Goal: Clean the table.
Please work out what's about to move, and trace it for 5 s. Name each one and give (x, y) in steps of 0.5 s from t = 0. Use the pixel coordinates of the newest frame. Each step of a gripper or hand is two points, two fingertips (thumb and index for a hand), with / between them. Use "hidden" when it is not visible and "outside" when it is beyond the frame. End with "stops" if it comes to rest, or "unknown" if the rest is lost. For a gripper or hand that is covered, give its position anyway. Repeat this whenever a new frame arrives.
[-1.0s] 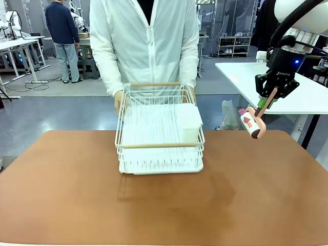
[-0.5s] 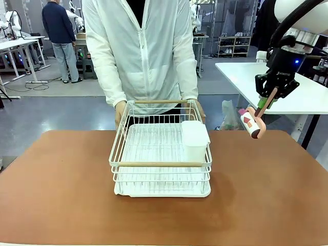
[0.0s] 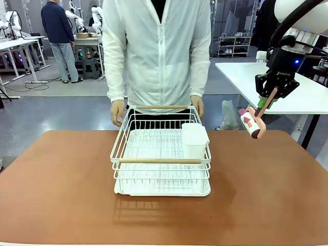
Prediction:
pink lint roller: (256, 118) (256, 118) (256, 119) (255, 120) (253, 125) (250, 132) (250, 137) (250, 141) (251, 145) (251, 149) (251, 152)
hand on the left: (120, 120)/(121, 126) (135, 108)/(133, 113) (133, 110)/(131, 114) (130, 112)/(128, 116) (127, 113)/(125, 118) (124, 114)/(121, 119) (125, 114)/(122, 120) (126, 115)/(124, 120) stops
hand on the right: (196, 112)/(199, 118) (210, 112)/(211, 116) (203, 113)/(205, 117) (197, 113)/(200, 118) (191, 114)/(194, 119) (186, 113)/(189, 118) (185, 114)/(187, 119) (184, 114)/(186, 119) (183, 115)/(185, 119) stops
robot's right gripper: (267, 107)/(261, 107) (267, 107)/(261, 107) (267, 107)/(261, 107) (266, 107)/(260, 105) (257, 113)/(253, 110) (254, 123)/(252, 119) (258, 137)/(257, 133) (257, 143)/(250, 125) (265, 141)/(256, 123) (269, 139)/(258, 121) (270, 139)/(259, 120)

